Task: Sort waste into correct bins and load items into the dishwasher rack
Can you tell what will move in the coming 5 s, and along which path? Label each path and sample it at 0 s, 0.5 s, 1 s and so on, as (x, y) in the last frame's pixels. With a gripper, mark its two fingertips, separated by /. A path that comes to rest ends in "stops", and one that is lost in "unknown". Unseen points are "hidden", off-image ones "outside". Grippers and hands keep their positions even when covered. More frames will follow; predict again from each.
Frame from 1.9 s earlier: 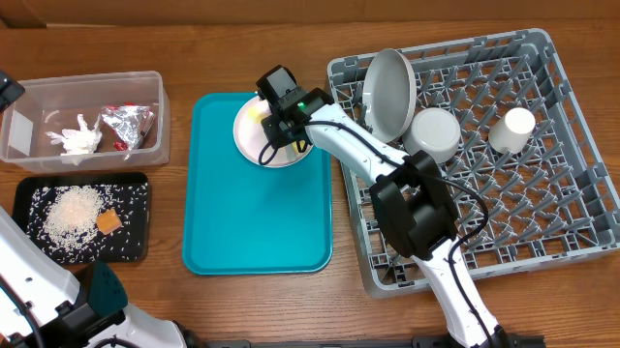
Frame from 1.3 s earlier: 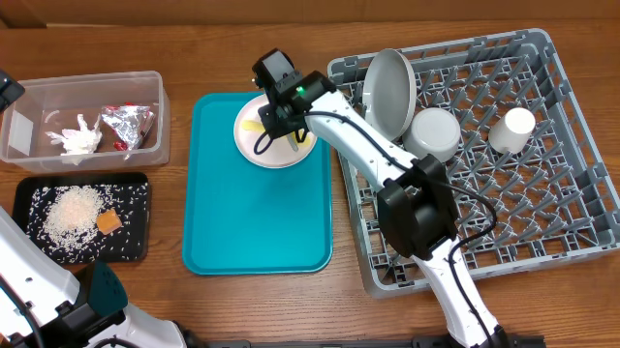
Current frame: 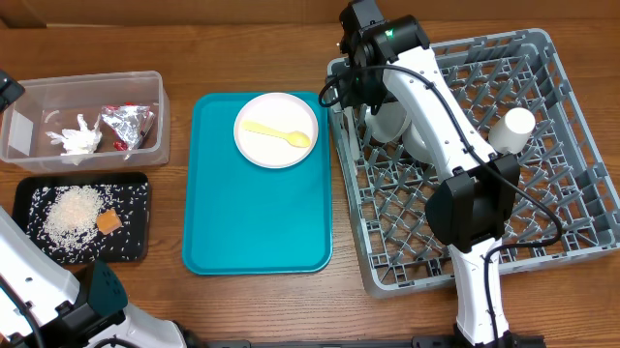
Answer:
robot's right gripper: (344, 104)/(386, 97) (312, 98)/(355, 87) (273, 131)/(304, 100) (275, 144)/(303, 115) (284, 148)/(300, 135) (279, 145)/(299, 131) (271, 144)/(289, 132) (278, 142)/(285, 138) (279, 143)/(279, 143) (275, 158)/(295, 144) (293, 161)/(302, 155)

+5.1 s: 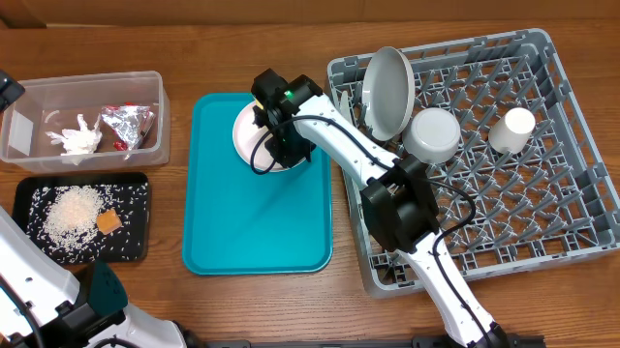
yellow plastic spoon: (277, 130) (277, 126) (276, 123) (277, 122) (277, 121) (277, 121) (278, 121) (281, 124) (301, 97) (342, 79) (352, 91)
robot's right gripper: (293, 160)/(300, 154) (290, 158)/(307, 146) (270, 138)/(295, 123) (267, 128)/(290, 116) (271, 116)/(293, 107) (272, 121)/(292, 113) (278, 119)/(284, 117) (282, 121)/(285, 120) (294, 89)/(298, 88) (361, 71)/(362, 71) (356, 88)/(357, 88)

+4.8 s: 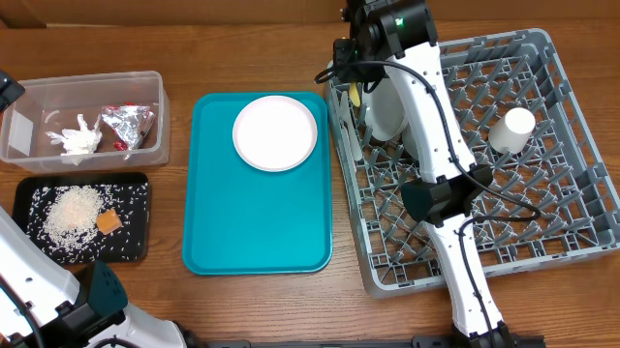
yellow plastic spoon: (353, 78) (352, 111) (347, 113) stops
robot's right gripper: (356, 74)/(357, 74) (349, 94)/(365, 94) (341, 91)/(369, 91) (262, 99)/(311, 95) (280, 86)/(336, 92) (285, 120)/(334, 134) (283, 145)/(322, 163) (273, 156)/(309, 174) (270, 154)/(305, 172) (279, 157)/(305, 170) (300, 160)/(308, 164)

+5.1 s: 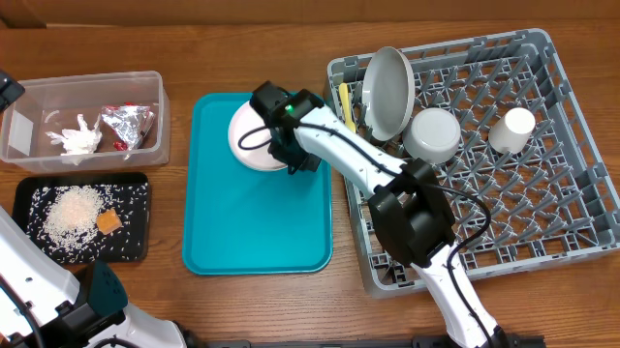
pink plate: (268, 133) (261, 142) (332, 61) (405, 73) (456, 125) (444, 166) (444, 169) (433, 180) (424, 189) stops
robot's right gripper: (303, 156)/(306, 157) (310, 149)/(310, 149) (400, 66)/(400, 66) (494, 57)/(494, 57) (534, 151)/(534, 152) (511, 180)/(511, 180) (509, 178)/(510, 178) (498, 175)/(498, 175) (483, 173)/(485, 173) (451, 171)/(504, 168) (505, 128)/(531, 138)

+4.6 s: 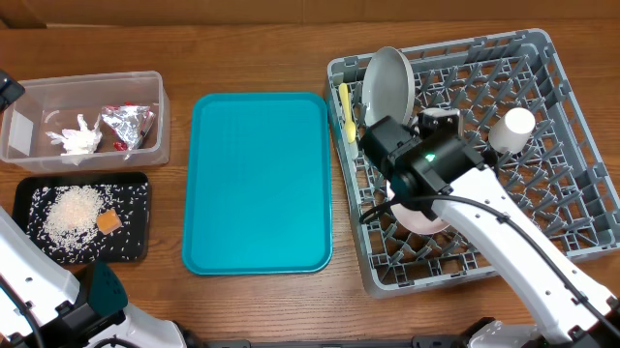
robot's right gripper: (447, 165)/(505, 164) (537, 141)/(544, 144) (498, 174)/(498, 174) (464, 174)/(464, 175) (454, 151)/(463, 155) (459, 129)/(509, 147) (522, 219)/(585, 248) (525, 257)/(588, 286) (515, 221)/(578, 240) (463, 193)/(516, 197) (441, 200)/(491, 196)

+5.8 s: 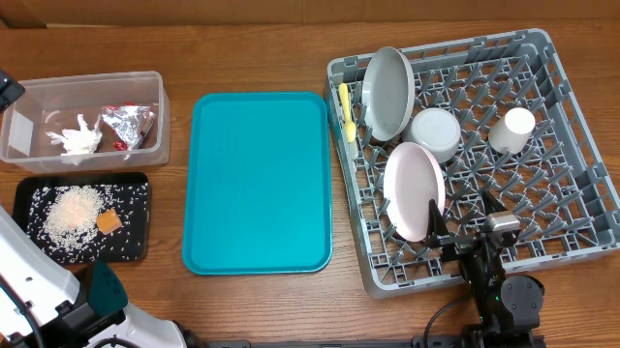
robot's left gripper: outside/(2, 87) outside/(2, 87) outside/(2, 87) (36, 124)/(95, 87) (113, 205)/(177, 183) (134, 301)/(190, 274) (138, 189)/(198, 183) (176, 181)/(233, 199) (163, 205)/(213, 201) stops

